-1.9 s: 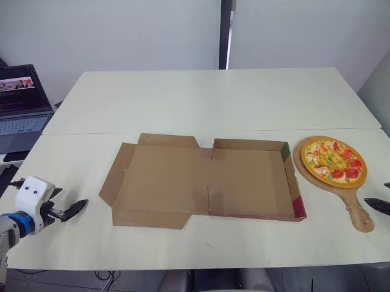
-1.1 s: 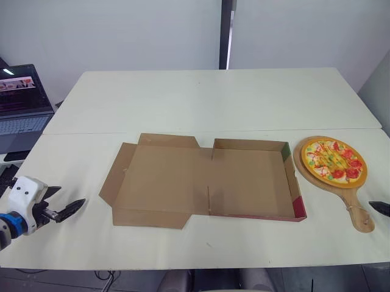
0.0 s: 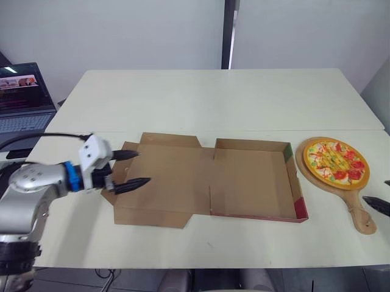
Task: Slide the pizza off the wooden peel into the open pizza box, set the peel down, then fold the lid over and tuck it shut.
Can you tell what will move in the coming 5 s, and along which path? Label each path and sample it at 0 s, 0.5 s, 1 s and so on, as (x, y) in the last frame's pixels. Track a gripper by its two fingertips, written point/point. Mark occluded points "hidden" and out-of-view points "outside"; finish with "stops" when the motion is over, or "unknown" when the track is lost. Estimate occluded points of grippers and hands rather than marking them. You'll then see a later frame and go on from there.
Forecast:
toy pizza: (334, 162) (334, 162) (334, 162) (342, 153) (350, 144) (322, 126) (289, 140) (277, 156) (264, 172) (252, 187) (252, 187)
wooden pizza peel: (333, 172) (333, 172) (333, 172) (340, 163) (348, 154) (324, 134) (292, 145) (307, 135) (322, 124) (336, 114) (343, 144)
left gripper: (141, 153)/(151, 179) (214, 156)/(213, 192) (225, 158)/(222, 195) (224, 152)/(222, 188) (222, 146)/(221, 181) (211, 147)/(211, 180) (204, 150)/(205, 184) (206, 152)/(206, 187) (207, 154)/(207, 190) (209, 156)/(208, 192) (220, 149)/(224, 184)
right gripper: (363, 197)/(385, 182) (342, 204)/(367, 193) (335, 199)/(360, 190) (347, 191)/(365, 185) (359, 183)/(371, 179) (350, 167)/(362, 158) (329, 170)/(337, 157) (342, 163)/(351, 150) (355, 155)/(365, 144) (369, 148)/(380, 137) (362, 176)/(374, 171)

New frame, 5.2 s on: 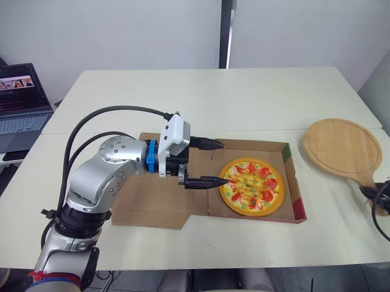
toy pizza: (252, 187) (252, 187) (252, 187) (254, 188) (255, 188) (255, 188) (255, 188) (254, 187) (253, 186) (250, 187) (246, 193)
wooden pizza peel: (346, 156) (340, 164) (339, 166) (343, 168) stops
cardboard pizza box: (203, 181) (203, 181) (203, 181) (204, 181) (205, 181) (205, 181) (204, 179) (202, 174) (200, 168) (206, 161) (214, 157)
left gripper: (225, 146)/(230, 181) (228, 143)/(234, 178) (166, 164)/(180, 182) (142, 201)/(145, 217) (148, 205)/(146, 228) (146, 197)/(148, 222) (143, 201)/(145, 214) (144, 197)/(144, 202) (144, 186)/(144, 191) (151, 168)/(150, 172) (157, 150)/(156, 153)
right gripper: (359, 187)/(371, 184) (348, 196)/(373, 190) (307, 168)/(324, 146) (259, 165)/(263, 133) (247, 170)/(246, 136) (245, 170)/(244, 137) (245, 171)/(243, 137) (255, 156)/(257, 129) (272, 130)/(279, 116) (290, 144)/(289, 136) (288, 158)/(289, 155)

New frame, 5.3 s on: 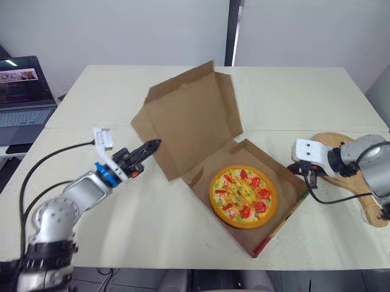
toy pizza: (243, 196) (229, 203) (225, 201) (225, 201) (226, 199) (229, 194) (233, 185) (234, 182) (235, 183) stops
cardboard pizza box: (219, 155) (235, 155) (237, 154) (238, 152) (240, 150) (243, 146) (249, 139) (251, 140) (254, 150) (256, 153) (257, 155)
left gripper: (160, 139)/(160, 142) (187, 117)/(186, 119) (193, 113)/(192, 115) (193, 110)/(193, 112) (194, 107)/(194, 109) (200, 103)/(201, 105) (207, 97)/(208, 98) (208, 101)/(209, 102) (207, 114)/(209, 116) (208, 117)/(209, 119) (209, 118)/(210, 120)
right gripper: (287, 167)/(289, 165) (284, 196)/(285, 195) (281, 193)/(282, 192) (279, 159)/(289, 153) (278, 129)/(294, 121) (284, 121)/(293, 118) (290, 114)/(294, 113) (293, 115)/(296, 116) (295, 123)/(298, 124) (296, 128)/(299, 128) (296, 131)/(299, 131)

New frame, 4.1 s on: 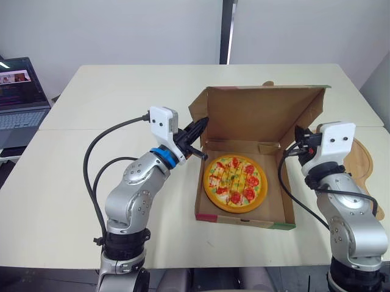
toy pizza: (235, 183) (236, 184) (237, 185) (239, 186) (240, 187) (241, 188) (241, 189) (242, 190) (244, 192) stops
cardboard pizza box: (255, 152) (256, 154) (257, 155) (259, 160) (260, 166) (261, 169) (261, 173) (262, 175) (264, 178) (264, 179) (266, 183)
left gripper: (207, 117)/(208, 119) (208, 117)/(209, 119) (209, 118)/(210, 120) (212, 123)/(213, 125) (214, 129)/(215, 131) (213, 133)/(214, 136) (213, 138)/(214, 141) (214, 141)/(215, 143) (217, 144)/(218, 146) (217, 144)/(218, 146) (217, 146)/(219, 150)
right gripper: (296, 125)/(299, 126) (296, 128)/(299, 129) (296, 131)/(299, 132) (297, 135)/(300, 135) (297, 138)/(300, 138) (297, 140)/(300, 140) (296, 146)/(299, 147) (289, 153)/(303, 154) (289, 161)/(318, 158) (337, 149)/(359, 141) (317, 114)/(319, 112)

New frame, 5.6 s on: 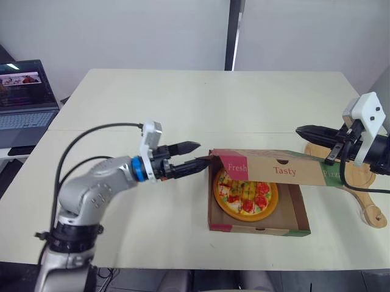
cardboard pizza box: (266, 187) (267, 187) (267, 186) (266, 186) (265, 185) (265, 185) (266, 185) (267, 180) (269, 172) (271, 164) (273, 162)
left gripper: (200, 145)/(211, 161) (209, 137)/(216, 148) (217, 129)/(220, 135) (231, 130)/(232, 132) (232, 134)/(232, 137) (204, 130)/(204, 132) (192, 142)/(194, 151) (203, 147)/(206, 158) (211, 141)/(213, 146) (218, 135)/(219, 137) (220, 134)/(221, 135)
right gripper: (296, 131)/(297, 128) (295, 131)/(296, 129) (294, 132)/(295, 129) (304, 137)/(305, 135) (329, 143)/(331, 141) (312, 134)/(313, 131) (296, 137)/(297, 135) (304, 124)/(305, 122) (320, 104)/(321, 102) (330, 98)/(335, 93) (319, 144)/(343, 132)

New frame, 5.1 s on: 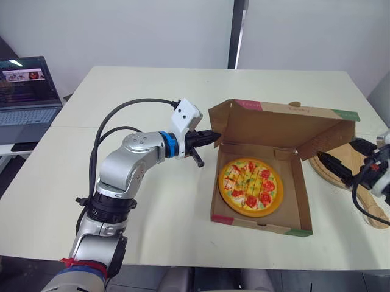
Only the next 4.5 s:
cardboard pizza box: (273, 161) (275, 161) (274, 155) (272, 168) (270, 180) (270, 183) (271, 185) (271, 186) stops
left gripper: (220, 133)/(221, 135) (222, 133)/(224, 134) (229, 128)/(230, 130) (224, 144)/(225, 146) (220, 156)/(222, 158) (220, 158)/(221, 160) (220, 159)/(221, 162) (221, 160)/(222, 164) (218, 163)/(222, 172) (216, 165)/(222, 178)
right gripper: (317, 153)/(345, 139) (319, 141)/(322, 141) (321, 129)/(324, 129) (316, 143)/(319, 142) (312, 155)/(315, 155) (308, 168)/(311, 167) (312, 180)/(319, 178) (347, 195)/(370, 186) (322, 167)/(333, 161) (302, 144)/(303, 142)

